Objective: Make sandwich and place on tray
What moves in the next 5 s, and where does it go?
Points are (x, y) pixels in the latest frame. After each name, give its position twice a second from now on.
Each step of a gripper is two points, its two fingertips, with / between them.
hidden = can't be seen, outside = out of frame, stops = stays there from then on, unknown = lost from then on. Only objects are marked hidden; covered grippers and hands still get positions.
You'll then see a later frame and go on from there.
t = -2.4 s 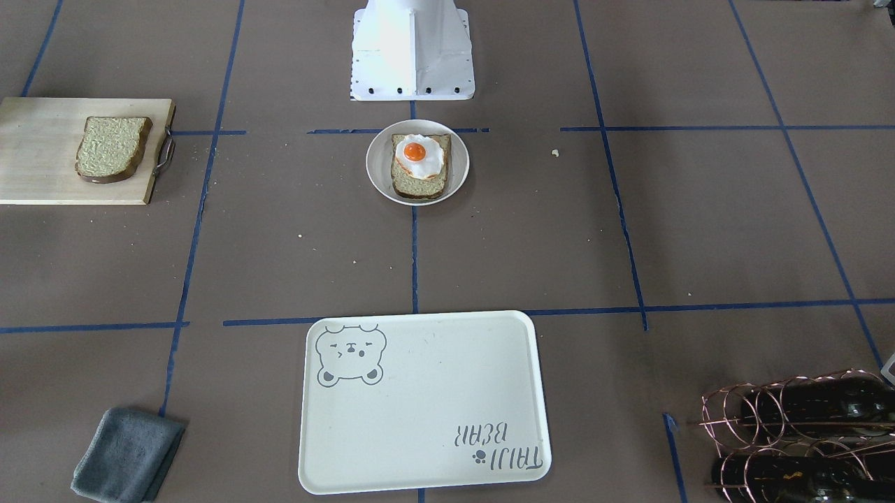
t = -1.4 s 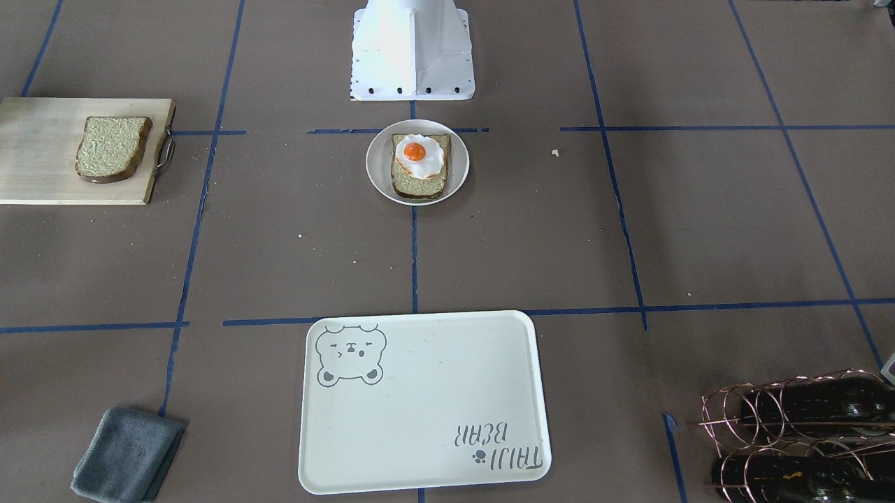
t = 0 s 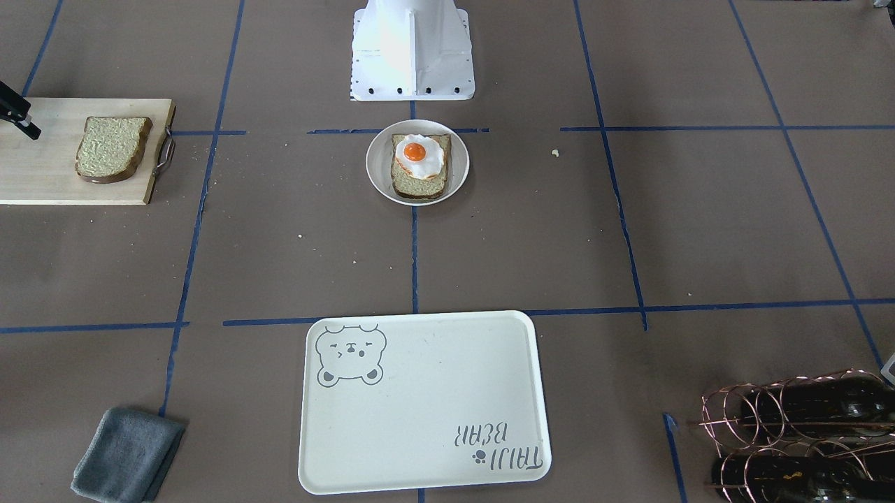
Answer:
plain bread slice: (113, 148) (113, 148) (113, 148) (114, 148) (117, 148) (124, 145) (137, 137) (189, 134) (284, 138) (379, 142) (428, 147)
robot's right gripper: (37, 137)/outside (88, 149)/(54, 154) (91, 151)/(65, 154) (95, 151)/(71, 154) (93, 152)/(83, 154) (91, 151)/(91, 152) (113, 134)/(112, 134) (163, 129)/(163, 130) (271, 148)/(271, 148) (399, 137)/(398, 137) (413, 143)/(412, 143)

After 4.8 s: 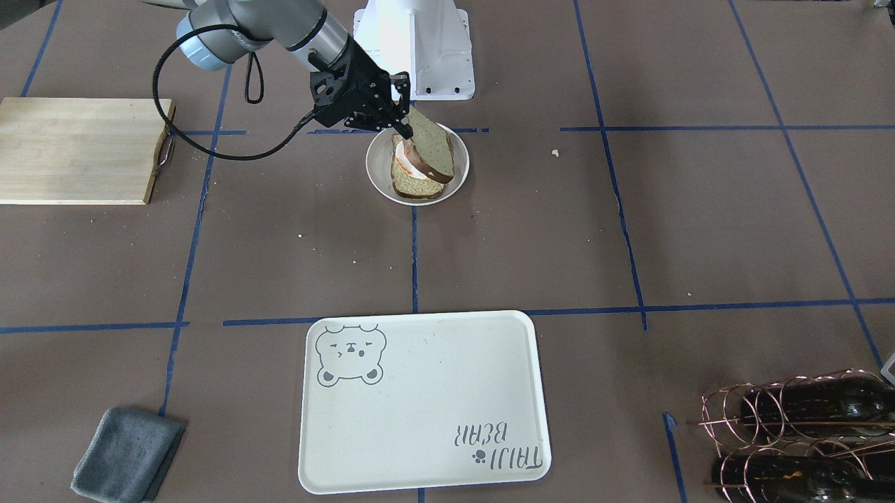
robot's left gripper: outside outside outside outside outside outside (703, 162)/(647, 128) (539, 138)/(492, 124) (496, 137)/(460, 136) (478, 152)/(459, 152) (470, 159)/(456, 159)
robot's right gripper: (414, 136)/(413, 136) (405, 149)/(404, 149) (394, 154)/(389, 157) (373, 153)/(336, 164) (275, 191)/(219, 207) (55, 210)/outside outside outside stops

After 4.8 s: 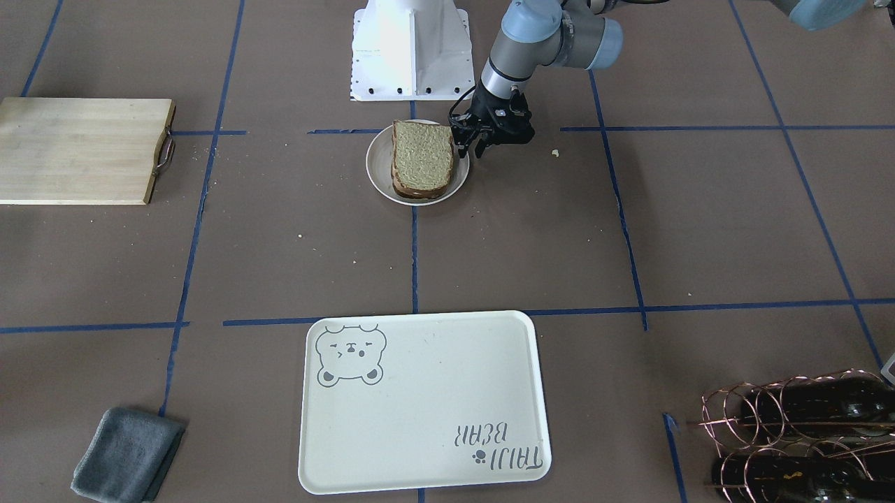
plain bread slice: (424, 156) (424, 154) (423, 171) (421, 206) (416, 284) (412, 361) (412, 399) (415, 406) stops
white round plate: (417, 162) (418, 161) (419, 176) (419, 210) (418, 286) (416, 362) (415, 397) stops
bread slice with fried egg: (420, 165) (421, 164) (422, 179) (422, 213) (420, 288) (418, 363) (417, 398) stops
robot's left gripper: (475, 157)/(457, 157) (462, 158)/(459, 158) (459, 158)/(457, 158) (475, 197)/(473, 197) (486, 305)/(484, 305) (476, 374)/(473, 374) (479, 387)/(471, 387) (555, 406)/(501, 401) (683, 349)/(620, 335) outside/(838, 238) outside

